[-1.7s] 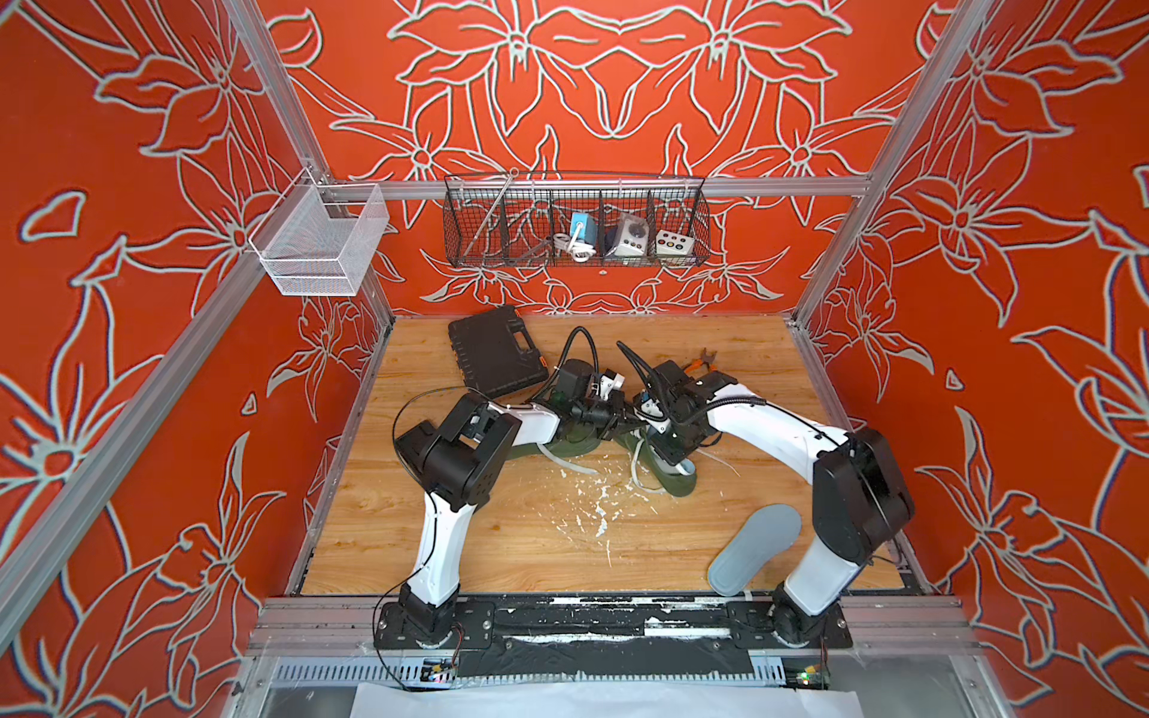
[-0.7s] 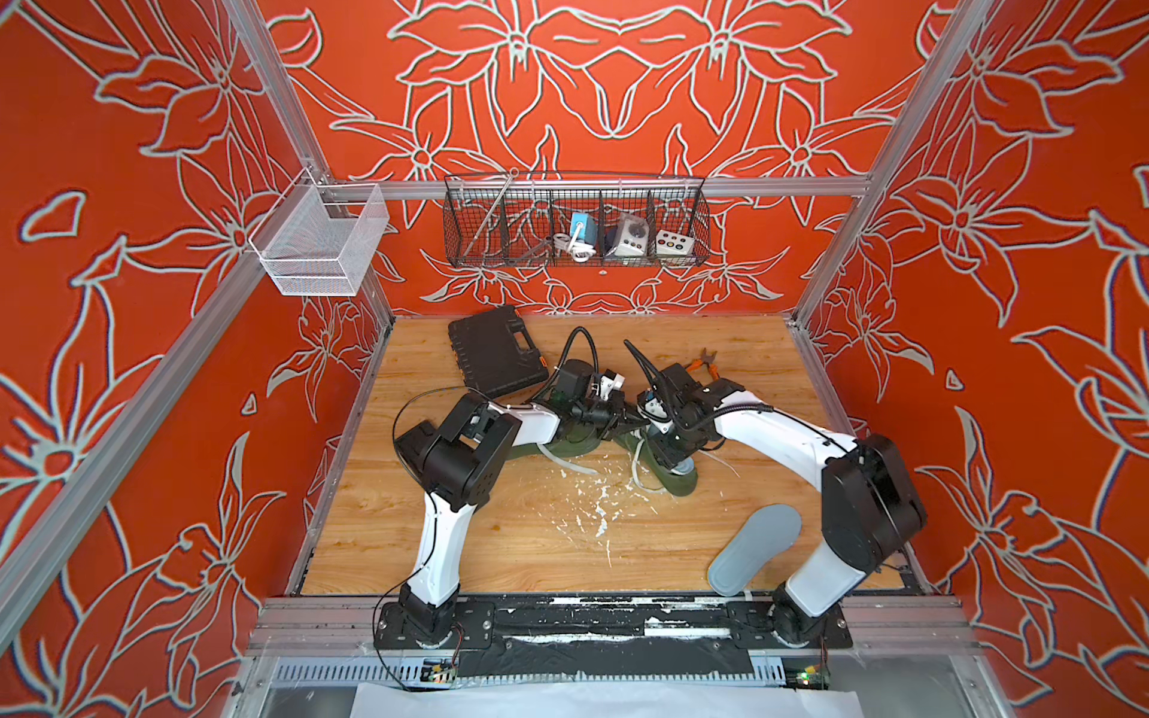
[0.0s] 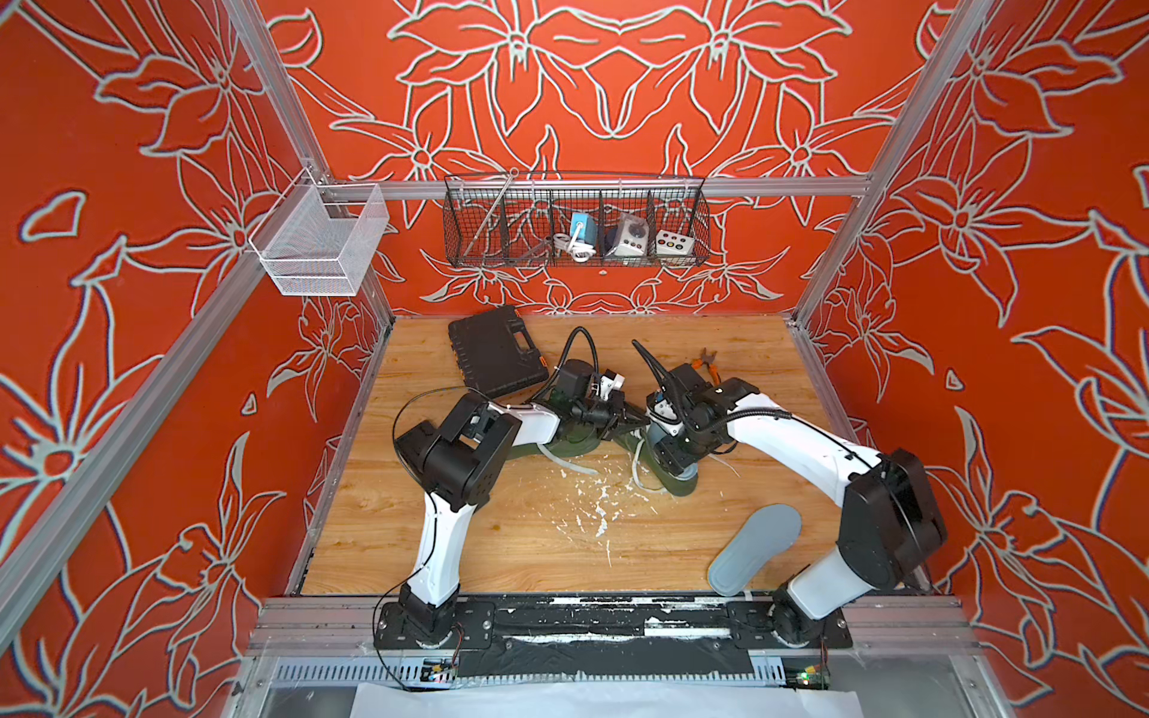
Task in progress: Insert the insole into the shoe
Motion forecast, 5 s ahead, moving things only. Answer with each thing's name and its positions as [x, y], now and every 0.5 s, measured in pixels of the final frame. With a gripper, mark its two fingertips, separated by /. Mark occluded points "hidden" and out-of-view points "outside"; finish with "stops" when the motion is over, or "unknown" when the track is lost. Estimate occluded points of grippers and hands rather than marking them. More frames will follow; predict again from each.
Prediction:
right gripper: [661, 458]/[673, 468] [664, 460]/[677, 471] [665, 461]/[677, 472] [665, 460]/[676, 471] [668, 456]/[679, 469] [669, 457]/[679, 470] [673, 453]/[684, 465] [671, 456]/[682, 467] [671, 450]/[682, 462] [674, 444]/[685, 458] [685, 442]/[694, 458]

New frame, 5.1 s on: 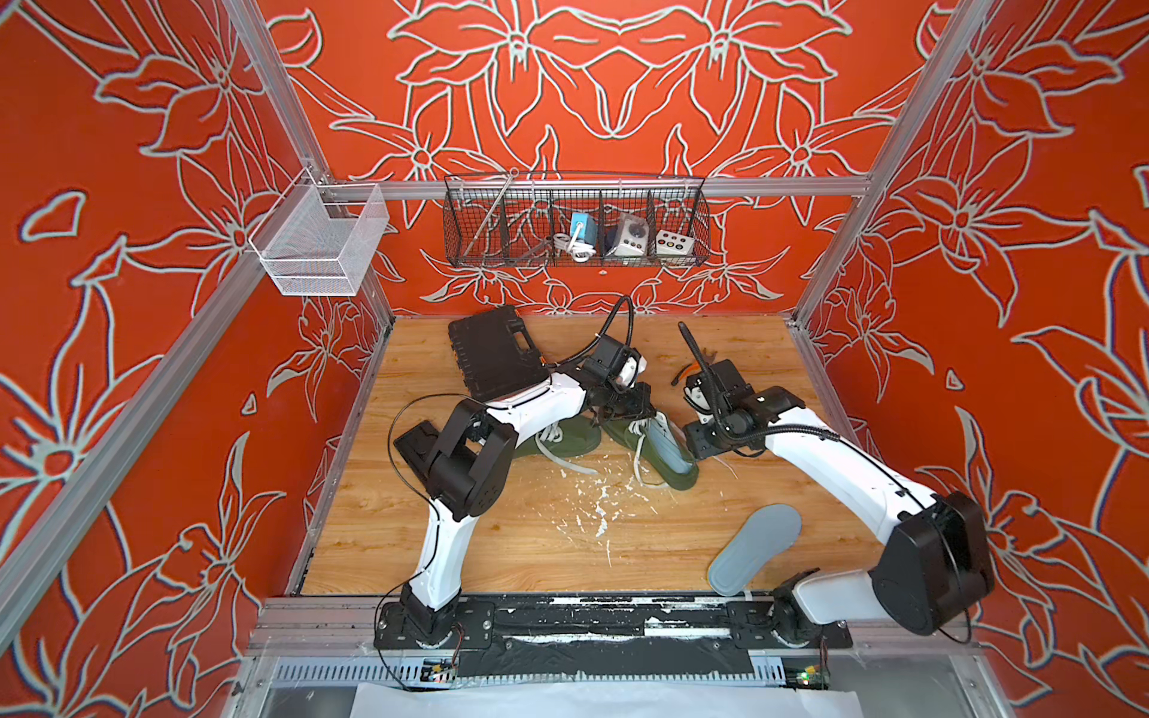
green shoe with white laces: [648, 443] [648, 443] [648, 443] [648, 443] [645, 437] [641, 424] [640, 416] stops
grey-blue insole: [653, 443] [653, 443] [653, 443] [653, 443] [651, 438] [646, 426] [644, 420] stops
left gripper: [655, 411]/[646, 418] [661, 434]/[650, 442] [666, 434]/[657, 442] [646, 416]/[639, 427] [586, 395]/[577, 405] [545, 397]/[536, 408] [529, 408]/[519, 420] [513, 418]/[503, 431] [533, 415]/[524, 425] [531, 443]/[515, 465] [533, 440]/[516, 460]
right gripper: [688, 442]/[697, 458] [688, 442]/[697, 458] [682, 445]/[691, 461] [675, 449]/[684, 463] [666, 437]/[674, 449] [659, 424]/[667, 437] [656, 412]/[664, 425] [653, 400]/[661, 413] stops

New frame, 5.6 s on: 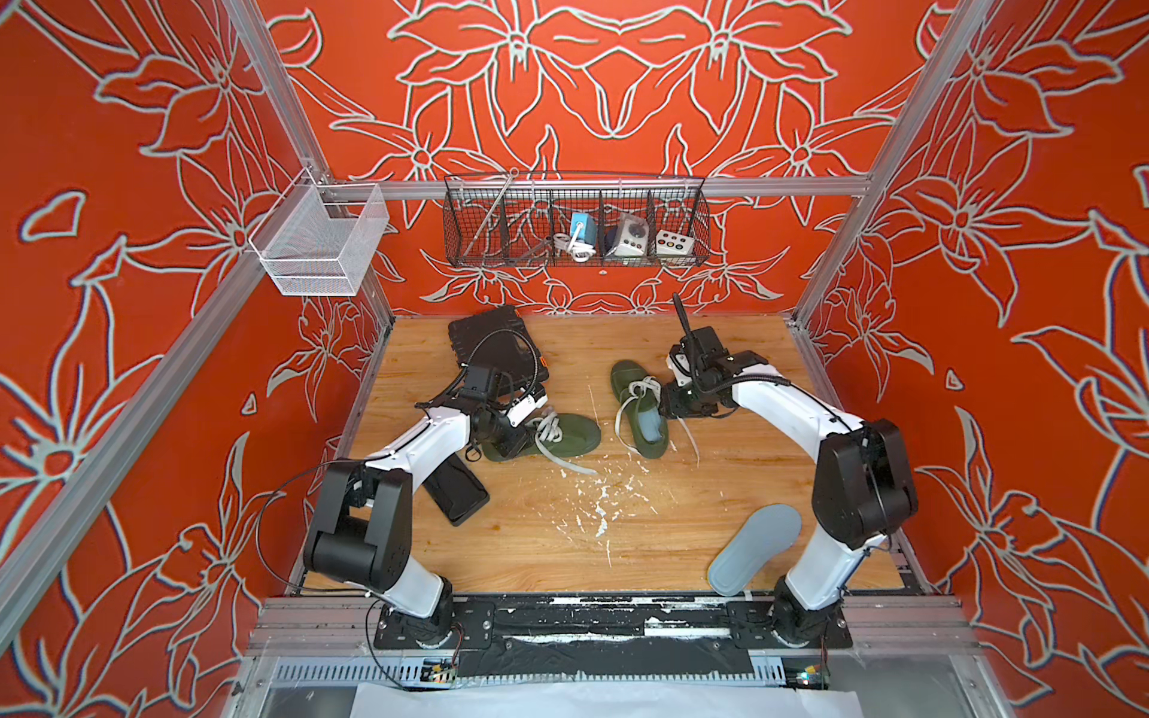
green shoe with white laces: [542, 436] [543, 437] [549, 435] [566, 429] [581, 423] [582, 417] stops
left gripper: [535, 436]/[517, 452] [537, 437]/[518, 453] [546, 429]/[531, 444] [572, 412]/[563, 426] [591, 405]/[586, 418] [593, 405]/[587, 417] [595, 404]/[589, 416] [601, 402]/[595, 415] [620, 409]/[612, 425] [673, 458]/[661, 470] [673, 458]/[661, 470]
right gripper: [659, 402]/[666, 415] [660, 402]/[667, 415] [666, 400]/[672, 412] [676, 398]/[681, 412] [684, 402]/[689, 417] [690, 407]/[696, 421] [697, 411]/[702, 425] [698, 412]/[704, 426] [701, 429]/[712, 444] [734, 500]/[778, 535] [726, 514]/[777, 564]

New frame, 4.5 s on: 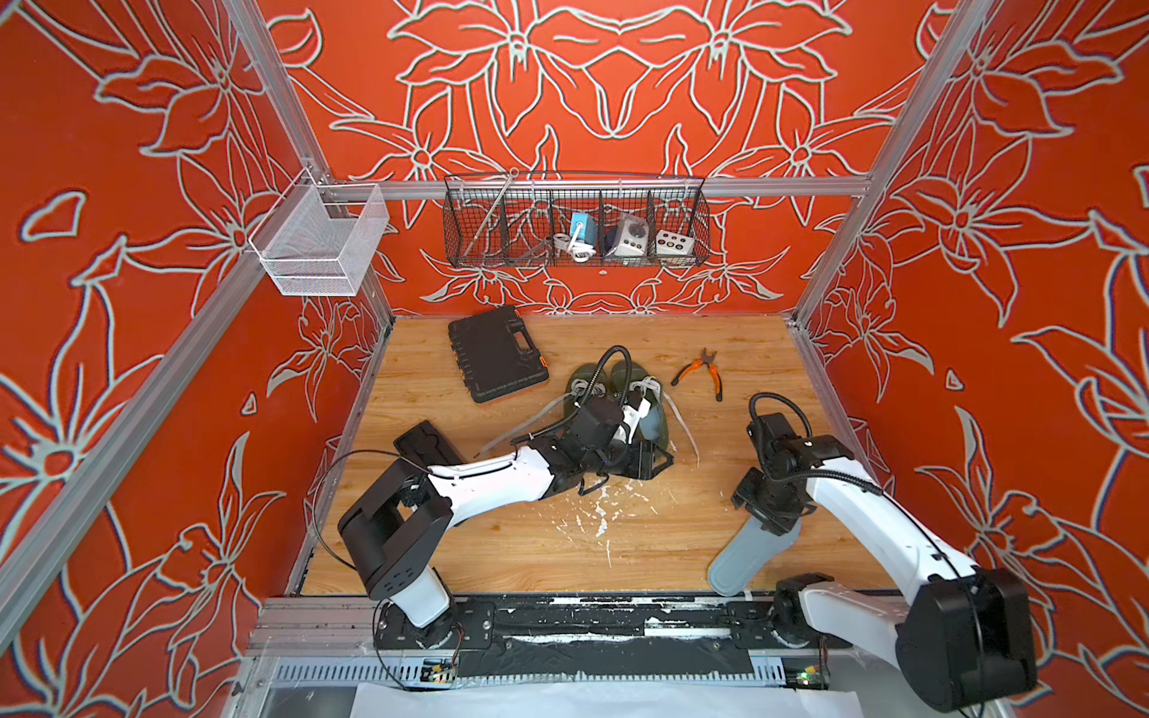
grey-blue insole: [754, 549] [754, 549] [722, 513] [713, 508] [707, 490] [691, 402] [653, 393] [627, 401] [619, 405] [608, 400] [607, 402]
left gripper: [673, 458]/[661, 470] [673, 458]/[661, 470] [671, 458]/[659, 470] [668, 451]/[653, 463] [653, 434]/[641, 445] [633, 385]/[624, 400] [628, 375]/[621, 390] [626, 374]/[619, 385] [612, 378]/[607, 388] [596, 377]/[591, 388] [594, 381]/[589, 390]
right gripper: [734, 499]/[777, 533] [727, 517]/[779, 567] [707, 477]/[752, 522] [718, 488]/[741, 521] [716, 476]/[731, 497] [703, 396]/[711, 407] [665, 387]/[672, 395] [636, 394]/[644, 402] [620, 401]/[632, 412] [597, 412]/[614, 428] [591, 418]/[609, 434]

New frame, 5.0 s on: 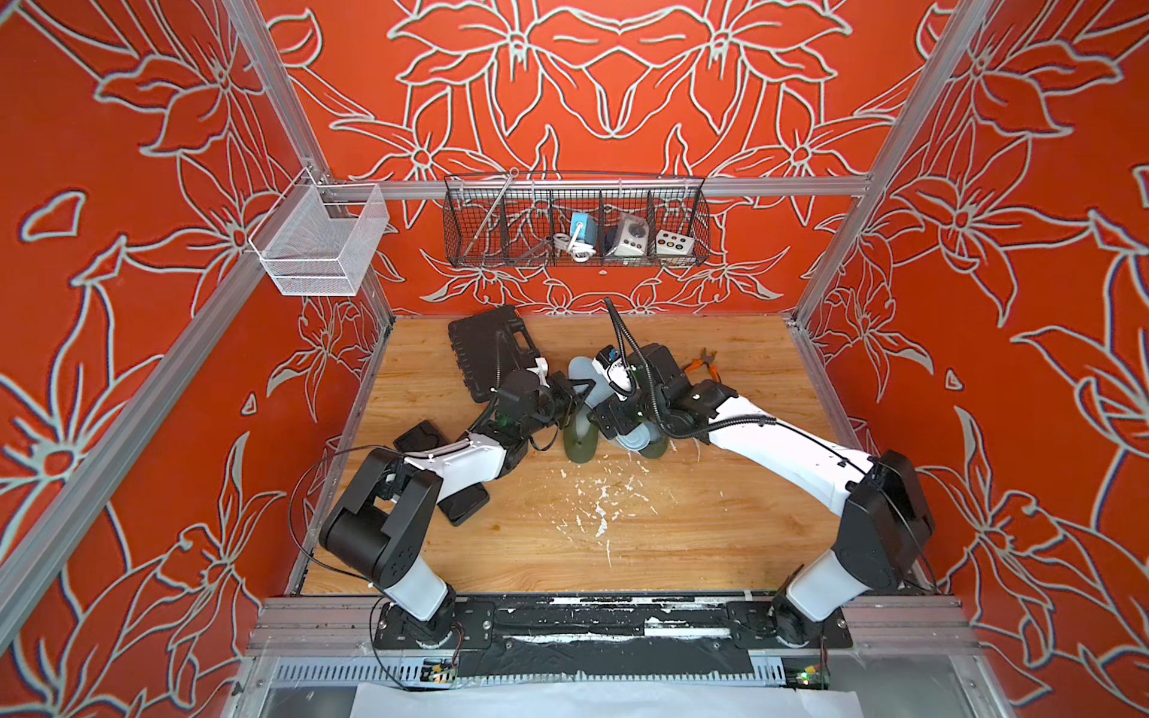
green shoe with white laces: [583, 411] [583, 411] [583, 411] [583, 411] [583, 411] [583, 411] [583, 411] [583, 411] [586, 421] [594, 442] [602, 456]
grey-blue insole: [607, 402] [609, 399] [631, 397] [665, 397] [683, 397] [689, 399] [694, 401] [695, 404] [692, 414] [682, 430] [669, 444]
left gripper: [594, 381]/[589, 390] [592, 382]/[587, 391] [585, 377]/[580, 390] [577, 389]/[564, 408] [579, 408]/[561, 426] [584, 413]/[568, 427] [591, 407]/[577, 419] [594, 398]/[580, 410] [598, 396]/[584, 410] [597, 413]/[585, 426] [595, 432]/[586, 441]
right gripper: [591, 418]/[609, 434] [600, 412]/[618, 428] [623, 408]/[639, 423] [657, 403]/[671, 419] [674, 403]/[686, 419] [678, 404]/[691, 421] [681, 406]/[694, 422] [683, 408]/[695, 424] [681, 418]/[695, 434] [672, 435]/[691, 451] [659, 452]/[685, 470]

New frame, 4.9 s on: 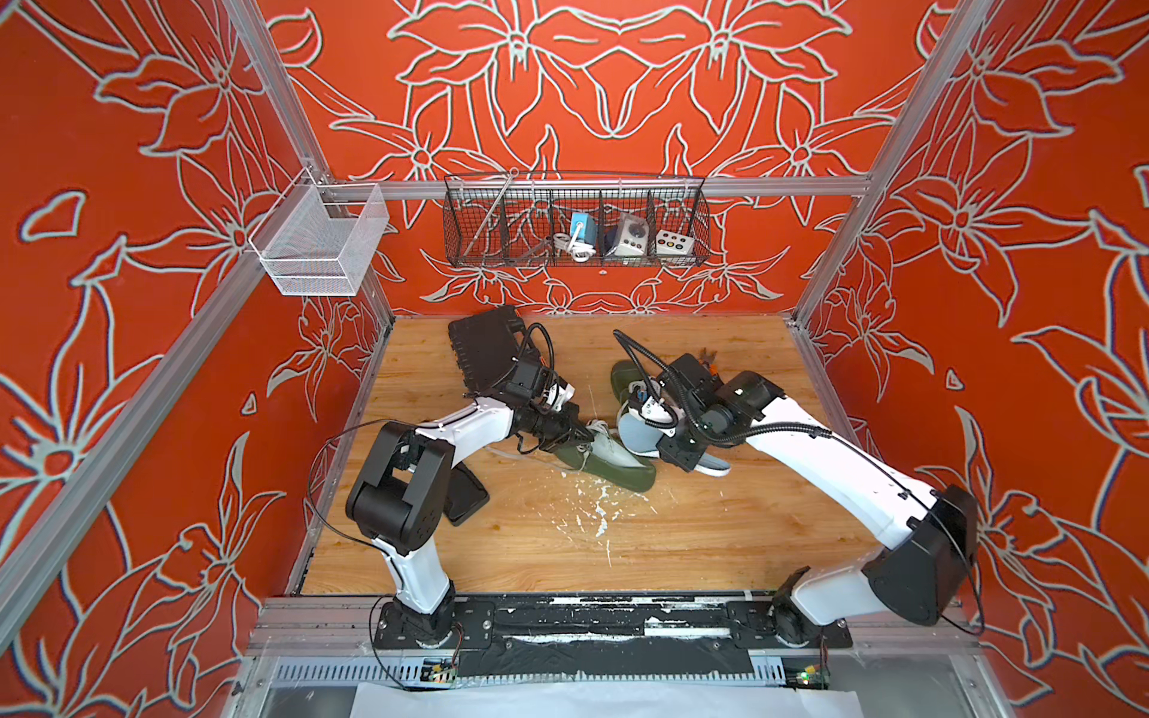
grey-blue insole: [670, 443] [666, 447] [650, 445] [650, 448] [652, 452] [665, 452] [677, 432] [653, 416] stops
left gripper: [594, 433]/[585, 442] [598, 431]/[589, 440] [600, 433]/[591, 442] [597, 433]/[588, 442] [595, 433]/[586, 442] [600, 426]/[591, 436] [610, 400]/[600, 412] [615, 389]/[608, 403] [619, 388]/[612, 401] stops
right gripper: [661, 451]/[686, 468] [652, 465]/[682, 479] [636, 465]/[668, 477] [626, 464]/[658, 476] [620, 463]/[652, 476] [633, 458]/[663, 472] [648, 438]/[675, 454] [626, 431]/[653, 449] [620, 433]/[646, 453] [622, 426]/[646, 444] [621, 424]/[644, 442]

